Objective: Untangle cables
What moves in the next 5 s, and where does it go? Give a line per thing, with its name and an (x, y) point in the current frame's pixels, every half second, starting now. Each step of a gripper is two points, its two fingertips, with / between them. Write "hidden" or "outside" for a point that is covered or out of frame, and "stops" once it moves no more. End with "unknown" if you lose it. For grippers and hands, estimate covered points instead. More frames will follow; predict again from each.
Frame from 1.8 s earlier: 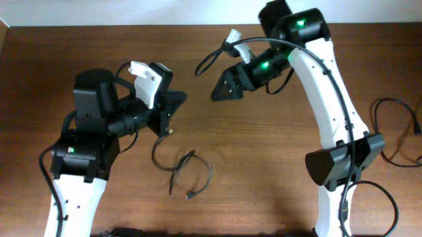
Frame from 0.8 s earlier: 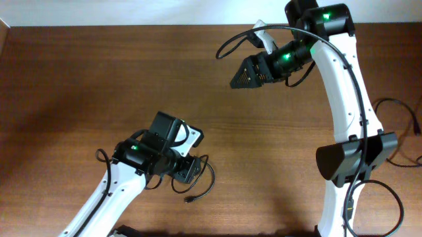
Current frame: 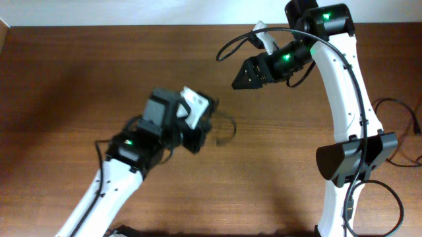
short black cable: (214, 128) (232, 94) (232, 89) (229, 89) (226, 89) (222, 88) (218, 86) (278, 77) (348, 66) (419, 109) hidden
robot's left gripper: (212, 129)/(212, 129) (226, 92)/(226, 92) (249, 102)/(249, 102) (217, 101)/(217, 101) (221, 76)/(221, 76) (196, 54)/(196, 54) (208, 51)/(208, 51) (204, 57)/(214, 61) (204, 56)/(215, 63) (206, 54)/(227, 72) (144, 57)/(175, 73)
robot's right gripper: (234, 87)/(254, 82) (218, 79)/(232, 70) (222, 47)/(247, 44) (248, 47)/(274, 48) (231, 63)/(233, 52) (209, 81)/(207, 64) (197, 83)/(195, 74) (246, 54)/(246, 54) outside outside (360, 42)/(392, 44)

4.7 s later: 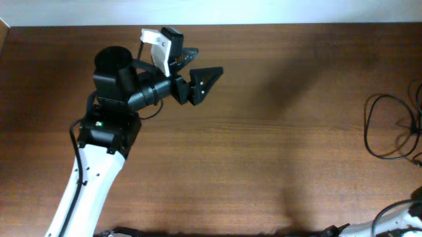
robot's left gripper: (198, 51)/(222, 69) (134, 85)/(168, 103) (127, 108)/(167, 128) (130, 114)/(169, 133) (101, 136)/(147, 146) (109, 132)/(152, 138) (112, 143)/(148, 144) stops
robot's right gripper: outside (328, 78)/(365, 72) (327, 163)/(373, 155) (323, 168)/(368, 160) (323, 168)/(367, 161) (323, 168)/(367, 161) (323, 168)/(367, 161) (323, 168)/(367, 161) (314, 149)/(356, 142) (307, 138)/(347, 134) (311, 143)/(346, 145)

